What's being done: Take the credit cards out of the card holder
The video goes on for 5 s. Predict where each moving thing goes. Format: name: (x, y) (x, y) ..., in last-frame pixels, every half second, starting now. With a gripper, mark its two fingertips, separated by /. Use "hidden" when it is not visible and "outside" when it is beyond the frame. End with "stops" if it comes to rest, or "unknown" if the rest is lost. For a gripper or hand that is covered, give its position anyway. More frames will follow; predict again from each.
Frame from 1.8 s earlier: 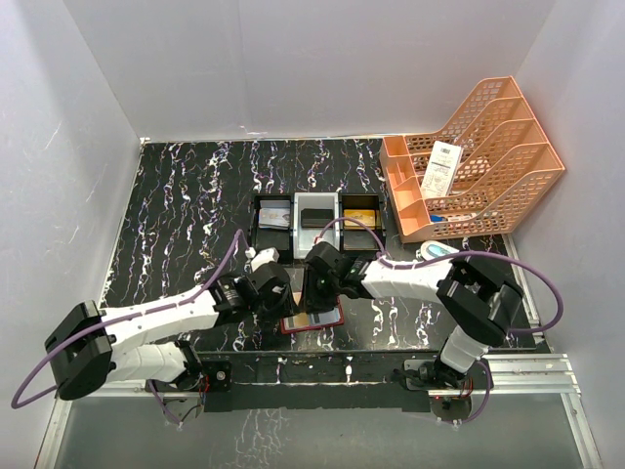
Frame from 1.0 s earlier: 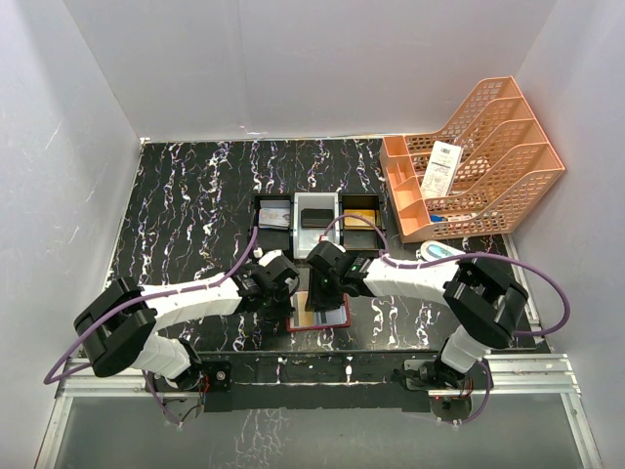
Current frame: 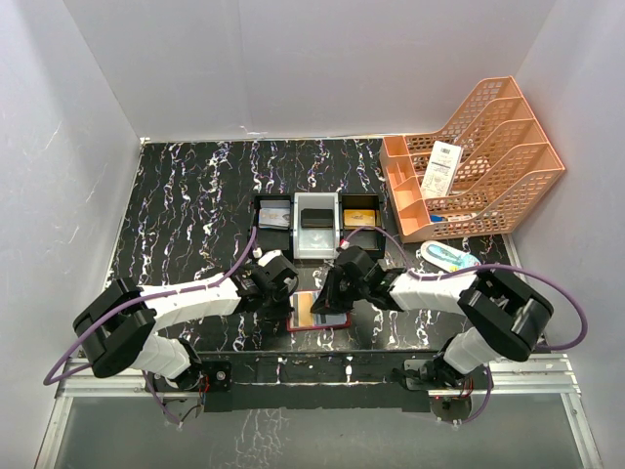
gold credit card: (305, 310) (305, 310) (305, 310) (305, 310) (307, 310) (310, 310) (313, 310) (315, 310) stops
robot's left gripper: (289, 315)/(291, 315) (289, 315)/(291, 315) (289, 315)/(291, 315) (289, 315)/(291, 315) (290, 315)/(292, 314) (290, 315)/(292, 314) (289, 314)/(294, 313) (306, 305)/(316, 304) (306, 313)/(311, 313) (302, 314)/(306, 313) (302, 313)/(306, 313)
robot's right gripper: (311, 309)/(313, 310) (311, 305)/(317, 308) (308, 307)/(313, 308) (309, 309)/(311, 310) (311, 308)/(313, 309) (318, 308)/(319, 308) (323, 309)/(325, 309) (322, 308)/(324, 308) (322, 308)/(324, 309) (323, 308)/(325, 309) (328, 307)/(330, 308)

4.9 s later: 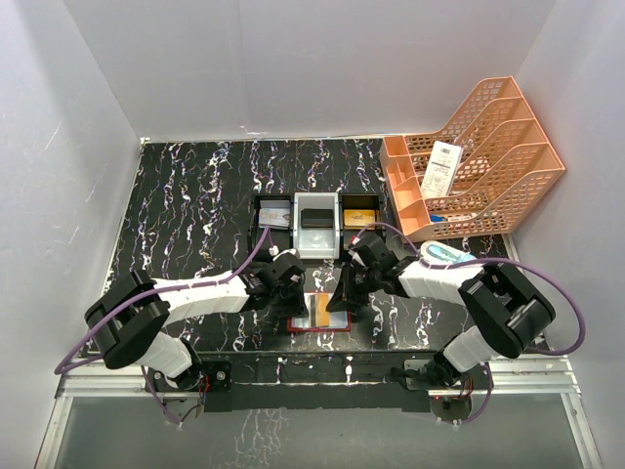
robot's left gripper: (302, 313)/(306, 313) (302, 313)/(305, 313) (294, 312)/(302, 311) (300, 298)/(315, 296) (311, 309)/(321, 307) (304, 312)/(309, 312) (305, 313)/(309, 312) (305, 313)/(310, 312) (305, 313)/(309, 312) (306, 313)/(312, 312) (312, 312)/(320, 311)

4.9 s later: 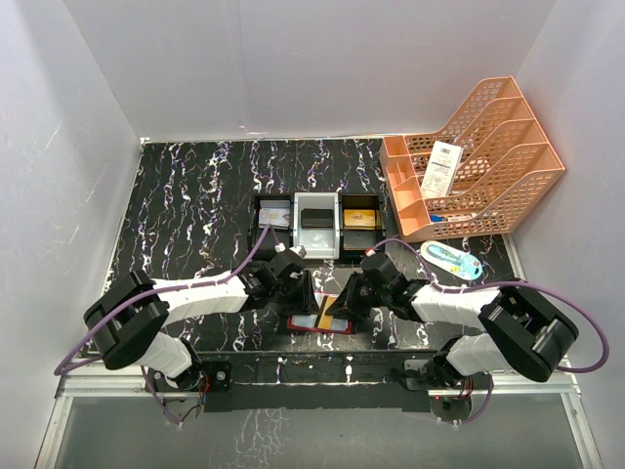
gold credit card: (327, 313) (327, 311) (327, 311) (334, 299) (356, 243) (382, 201) (364, 211) (357, 217) (357, 219) hidden hidden
robot's left gripper: (310, 312)/(319, 311) (314, 317)/(320, 317) (315, 317)/(320, 316) (306, 315)/(317, 314) (284, 303)/(312, 300) (249, 294)/(281, 286) (237, 298)/(270, 288) stops
robot's right gripper: (326, 312)/(328, 313) (323, 308)/(328, 312) (324, 312)/(328, 315) (329, 305)/(330, 306) (351, 244)/(353, 244) (386, 204)/(388, 204) (362, 210)/(363, 208) (365, 206)/(366, 204) (364, 211)/(364, 209) (362, 214)/(362, 211) (362, 219)/(364, 209)

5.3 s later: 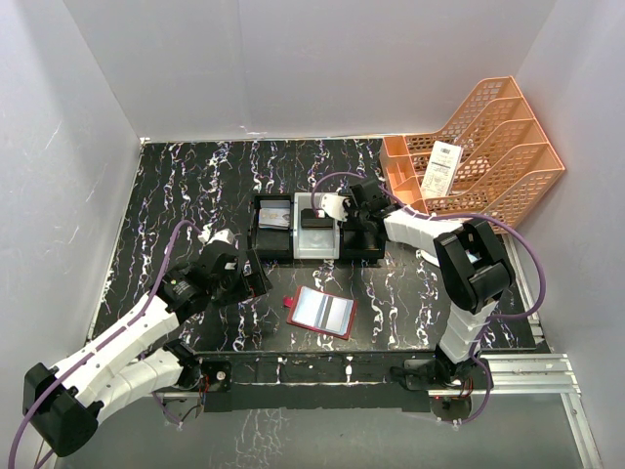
robot's left gripper: (238, 296)/(271, 285) (243, 296)/(275, 285) (264, 287)/(292, 279) (300, 282)/(322, 275) (316, 293)/(334, 289) (306, 306)/(318, 304) (293, 313)/(304, 310) (299, 308)/(313, 306) (310, 309)/(319, 307) (311, 311)/(318, 309) (312, 315)/(314, 314)
robot's right gripper: (362, 220)/(364, 210) (361, 213)/(365, 202) (370, 219)/(389, 217) (363, 263)/(378, 268) (355, 290)/(363, 295) (345, 303)/(352, 307) (341, 308)/(346, 310) (335, 301)/(340, 302) (337, 299)/(342, 300) (330, 304)/(335, 305) (328, 304)/(333, 305)

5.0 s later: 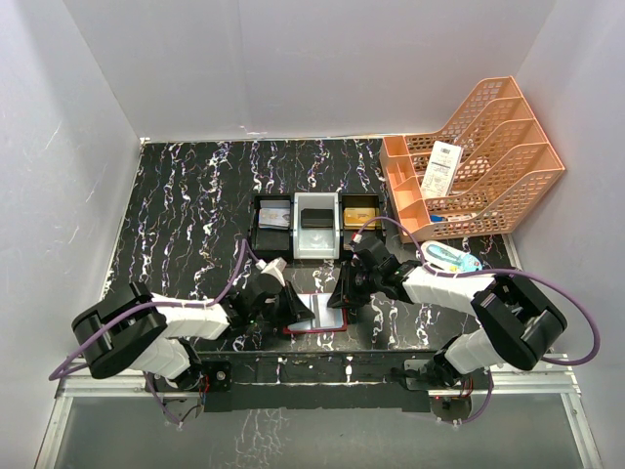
robot's left gripper: (312, 315)/(314, 314) (308, 312)/(311, 311) (308, 312)/(312, 309) (310, 311)/(312, 310) (305, 314)/(306, 313) (302, 315)/(305, 313) (305, 310)/(308, 308) (302, 309)/(305, 306) (306, 307)/(307, 306) (310, 300)/(311, 299) (306, 307)/(307, 306)

